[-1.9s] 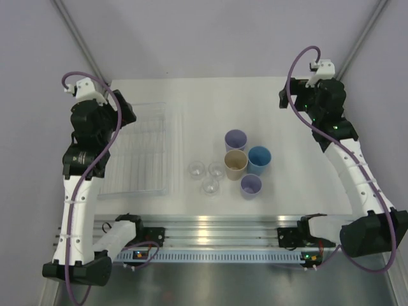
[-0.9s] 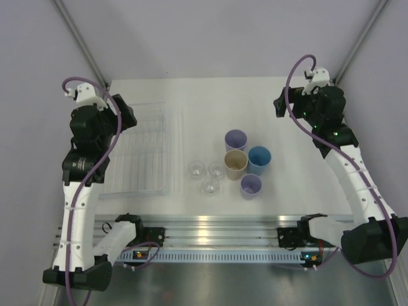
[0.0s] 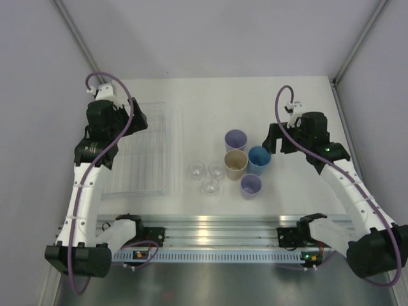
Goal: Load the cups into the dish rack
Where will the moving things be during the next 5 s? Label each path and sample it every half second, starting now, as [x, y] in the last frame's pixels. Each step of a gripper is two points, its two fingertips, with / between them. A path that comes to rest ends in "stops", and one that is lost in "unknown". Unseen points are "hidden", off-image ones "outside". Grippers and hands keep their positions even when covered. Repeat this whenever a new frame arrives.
blue cup: [258, 161] [258, 161] [260, 161] [273, 142] [269, 100] [221, 91] [204, 92] [197, 95] [195, 96] [193, 97] [178, 92]
robot's left gripper: [121, 123]/[144, 116] [122, 126]/[145, 119] [121, 127]/[145, 120] [118, 129]/[142, 122] [139, 114]/[159, 109] [166, 100]/[169, 97] [169, 98]/[166, 93] [177, 96]/[175, 91] [186, 97]/[183, 92] [187, 96]/[184, 91] [170, 90]/[171, 86]
robot's right gripper: [263, 144]/[283, 140] [264, 153]/[280, 150] [268, 155]/[272, 154] [282, 145]/[282, 145] [287, 89]/[287, 89] [230, 90]/[230, 90] [214, 87]/[214, 87] [208, 91]/[208, 91] [203, 94]/[203, 94] [202, 94]/[202, 94] [200, 99]/[203, 102]

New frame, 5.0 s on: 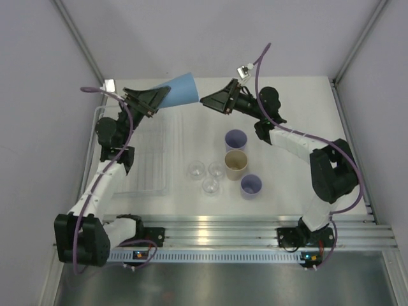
blue cup: [177, 92] [138, 105] [118, 161] [114, 165] [111, 169] [108, 173] [109, 176] stops
robot's left gripper: [167, 90]/[168, 86] [122, 101]/[137, 94] [102, 160]/[121, 151] [101, 167]/[119, 159] [96, 169]/[113, 159] [93, 172]/[109, 161] [93, 177]/[108, 165] [96, 178]/[110, 166] [95, 180]/[112, 165] [89, 174]/[107, 158] [87, 149]/[107, 133]
robot's right gripper: [200, 100]/[203, 103] [203, 104]/[210, 103] [203, 102]/[212, 99] [206, 106]/[214, 102] [207, 105]/[215, 100] [207, 105]/[215, 100] [207, 106]/[215, 101] [207, 106]/[215, 101] [208, 106]/[216, 101] [208, 108]/[217, 103] [215, 107]/[229, 100]

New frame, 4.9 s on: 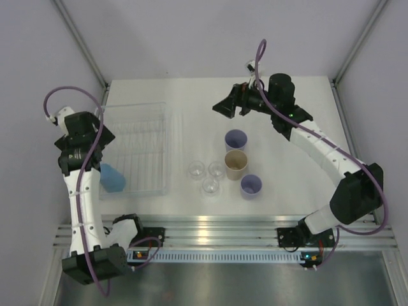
purple cup: [236, 143] [236, 143] [236, 143] [236, 143] [236, 143] [236, 143] [237, 113] [224, 87] [220, 82] stops
robot's left gripper: [84, 153]/[104, 136] [116, 129]/[135, 118] [125, 122]/[143, 115] [125, 121]/[144, 114] [125, 121]/[144, 114] [126, 119]/[144, 112] [162, 91]/[181, 90] [190, 85]/[200, 79] [194, 79]/[201, 73] [205, 82]/[212, 77] [214, 84]/[220, 80]
robot's right gripper: [214, 107]/[227, 100] [230, 117]/[249, 111] [233, 126]/[253, 121] [236, 134]/[253, 130] [241, 138]/[244, 138] [244, 139]/[245, 139] [247, 110]/[248, 110] [232, 87]/[232, 87] [226, 83]/[226, 83] [224, 83]/[224, 84] [221, 85]/[221, 86]

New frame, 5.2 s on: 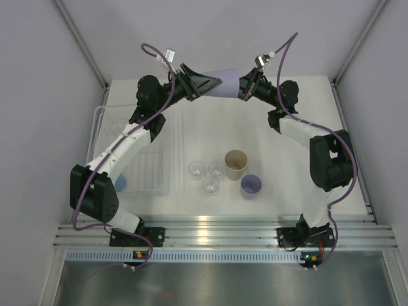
purple cup: [219, 84] [209, 82] [141, 92] [119, 134] [112, 150] [112, 155] stops
robot's left gripper: [214, 84]/[220, 80] [199, 81]/[209, 78] [128, 95]/[145, 88] [103, 141]/[122, 134] [99, 153]/[118, 145] [101, 159]/[118, 151] [102, 158]/[118, 150] [99, 159]/[120, 150] [95, 155]/[116, 144] [83, 143]/[105, 130] [104, 125]/[123, 112]
robot's right gripper: [221, 85]/[221, 86] [222, 85]/[219, 90] [221, 91]/[219, 96] [221, 99]/[220, 103] [223, 102]/[223, 106] [225, 101]/[225, 105] [225, 102]/[225, 106] [225, 102]/[226, 106] [226, 105]/[229, 108] [236, 125]/[246, 124] [241, 144]/[254, 140]

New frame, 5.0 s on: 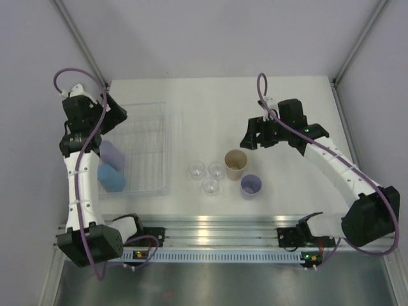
beige cup: [236, 164] [236, 164] [236, 163] [237, 158] [238, 129] [214, 104] [205, 96] [201, 96] stops
robot's left gripper: [105, 124]/[125, 111] [126, 118]/[145, 109] [131, 114]/[150, 107] [132, 112]/[151, 105] [143, 105]/[161, 97] [167, 101]/[179, 91] [178, 95]/[186, 87] [185, 95]/[191, 88] [189, 100]/[194, 94] [192, 101]/[196, 96] [194, 100]/[197, 95]
robot's right gripper: [241, 145]/[254, 141] [237, 155]/[250, 150] [240, 154]/[243, 153] [244, 149]/[245, 149] [248, 122]/[248, 121] [225, 101]/[226, 101] [215, 94]/[215, 94] [209, 96]/[209, 96] [208, 97]/[208, 97] [205, 98]/[205, 98] [205, 97]/[204, 98]

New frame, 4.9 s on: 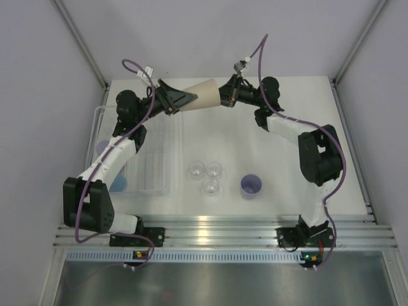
beige cup: [200, 96] [189, 94] [165, 104] [146, 128] [132, 142] [133, 151] [134, 153] stops
robot's left gripper: [193, 100]/[197, 95] [180, 96]/[184, 92] [153, 109]/[164, 104] [132, 135]/[147, 127] [119, 147]/[137, 139] [122, 154]/[139, 147] [125, 157]/[141, 150] [123, 157]/[140, 150] [122, 155]/[141, 148] [122, 155]/[143, 147] [116, 145]/[138, 136]
robot's right gripper: [205, 97]/[205, 98] [204, 98]/[204, 101] [209, 100]/[209, 102] [215, 104]/[217, 106] [216, 105]/[218, 107] [220, 105]/[223, 106] [224, 103]/[226, 105] [224, 103]/[227, 104] [225, 104]/[228, 105] [225, 105]/[228, 107] [237, 119]/[243, 118]

